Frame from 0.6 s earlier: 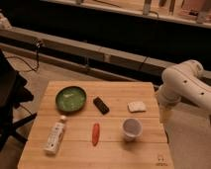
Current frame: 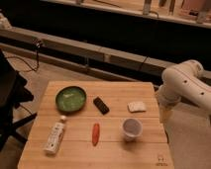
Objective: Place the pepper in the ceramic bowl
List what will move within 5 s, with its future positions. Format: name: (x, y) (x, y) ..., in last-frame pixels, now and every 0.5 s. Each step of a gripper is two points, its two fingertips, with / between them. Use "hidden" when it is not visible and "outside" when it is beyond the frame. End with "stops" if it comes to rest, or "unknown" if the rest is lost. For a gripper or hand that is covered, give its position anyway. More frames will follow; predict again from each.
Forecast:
robot's right gripper: (162, 122)/(156, 98) (162, 122)/(156, 98) (162, 122)/(156, 98) (155, 122)/(149, 98) (147, 121)/(142, 98) (136, 120)/(132, 97) (125, 120)/(121, 97) (120, 120)/(116, 98) (114, 121)/(111, 99) (110, 122)/(107, 100) (108, 124)/(106, 102)

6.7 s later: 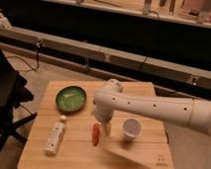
red pepper: (96, 134) (96, 134) (95, 133) (95, 130) (95, 128) (94, 126) (93, 124) (91, 122) (90, 119) (88, 117) (85, 114)
robot's right gripper: (106, 136)/(93, 116) (104, 140)/(91, 121) (103, 143)/(91, 125) (103, 143)/(93, 128) (98, 137)/(96, 134) (99, 131)/(98, 130) (99, 120)/(98, 119) (97, 121)/(95, 118) (98, 122)/(92, 111) (93, 115)/(92, 113) (91, 115)/(90, 113)

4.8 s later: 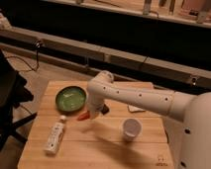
red pepper: (87, 115) (82, 111) (78, 107) (74, 104) (70, 100) (66, 96) (62, 93) (63, 93) (64, 92) stops
robot's right gripper: (92, 117)/(90, 113) (86, 110)/(86, 108) (84, 104)/(83, 103) (78, 101)/(78, 100) (76, 97)/(75, 96) (74, 93)/(73, 92) (69, 94)/(68, 92) (71, 93)/(70, 92) stops

